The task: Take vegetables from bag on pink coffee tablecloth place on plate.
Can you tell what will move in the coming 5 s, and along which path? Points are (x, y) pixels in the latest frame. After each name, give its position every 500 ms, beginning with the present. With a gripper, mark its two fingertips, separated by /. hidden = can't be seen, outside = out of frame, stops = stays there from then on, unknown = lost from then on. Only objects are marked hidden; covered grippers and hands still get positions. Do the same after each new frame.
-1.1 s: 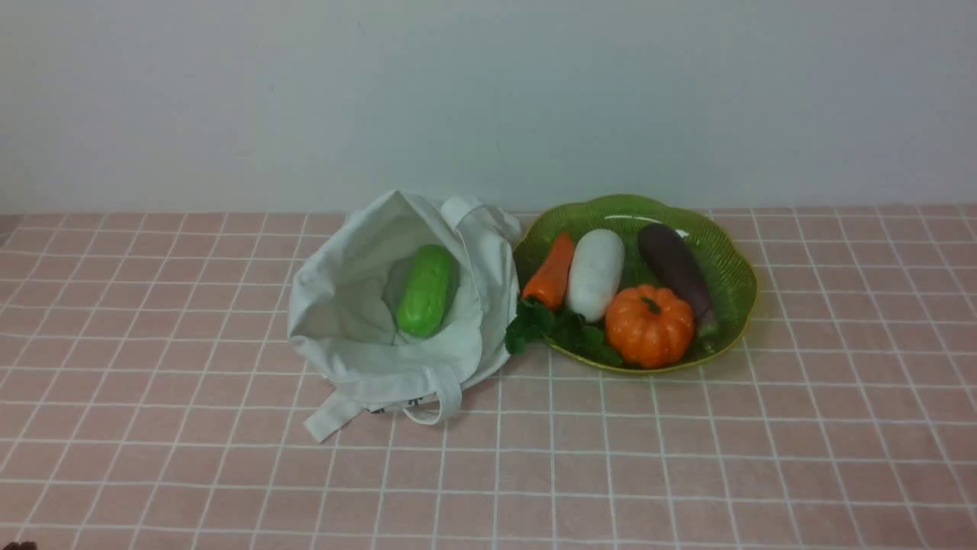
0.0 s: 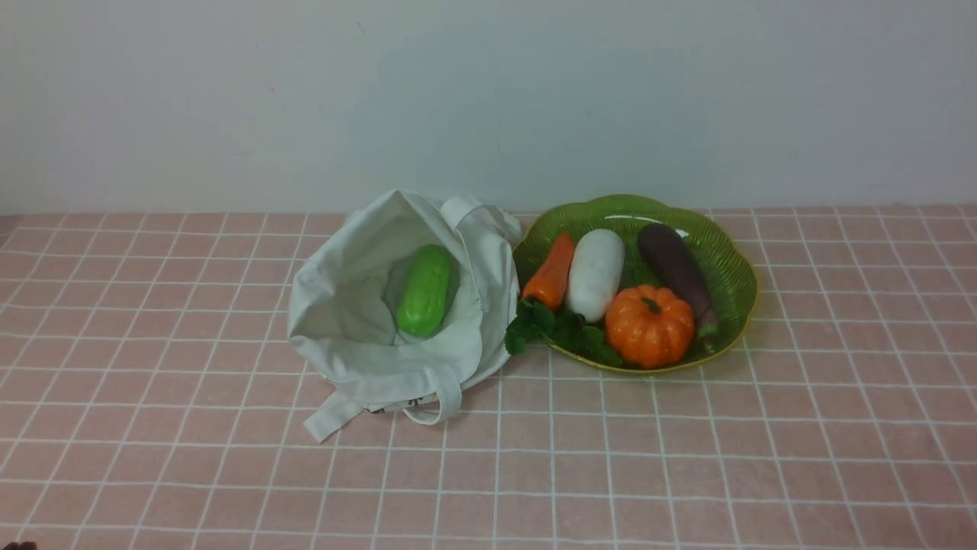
green cucumber: (426, 290) (426, 290) (426, 290) (426, 290) (426, 290) (426, 290) (426, 296) (404, 296) (414, 272) (541, 257) (612, 253)
robot's left gripper: outside (137, 545)/(137, 545) (161, 520)/(161, 520) (256, 399)/(256, 399) (438, 311)/(448, 312) (434, 267)/(478, 276) (421, 280)/(462, 292) (396, 305)/(433, 316) (356, 293)/(401, 306) (577, 247)/(622, 261) (619, 252)/(662, 264)

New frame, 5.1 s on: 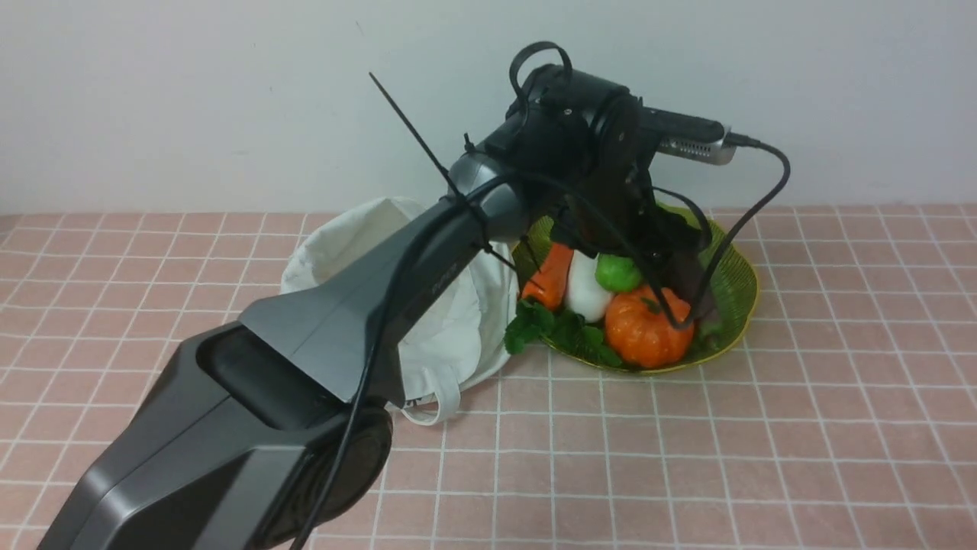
robot's left gripper: (614, 245)/(668, 259) (633, 125)/(668, 132) (686, 83)/(687, 83) (386, 330)/(386, 330) (274, 462)/(274, 462) (280, 540)/(280, 541) (128, 541)/(128, 541) outside outside stops

